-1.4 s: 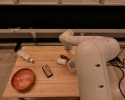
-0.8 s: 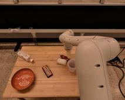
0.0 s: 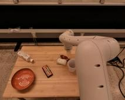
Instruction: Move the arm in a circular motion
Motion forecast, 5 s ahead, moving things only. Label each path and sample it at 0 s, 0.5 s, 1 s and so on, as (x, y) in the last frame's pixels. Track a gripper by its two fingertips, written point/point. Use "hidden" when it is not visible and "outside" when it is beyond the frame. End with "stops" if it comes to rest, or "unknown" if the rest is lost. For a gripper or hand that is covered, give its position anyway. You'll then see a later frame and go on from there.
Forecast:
robot's right gripper: (68, 58)/(68, 48) (68, 58)/(68, 48) (68, 58)/(68, 48) (68, 58)/(68, 48) (67, 53)/(66, 44) (60, 51)/(58, 41) (52, 54)/(48, 45) (44, 61)/(36, 52) (40, 70)/(28, 62) (46, 75)/(33, 66) (61, 71)/(51, 61)

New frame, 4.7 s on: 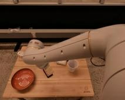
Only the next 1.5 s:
robot's right gripper: (51, 74)/(38, 65) (69, 68)/(60, 58) (78, 61)/(73, 50) (76, 53)/(71, 43)

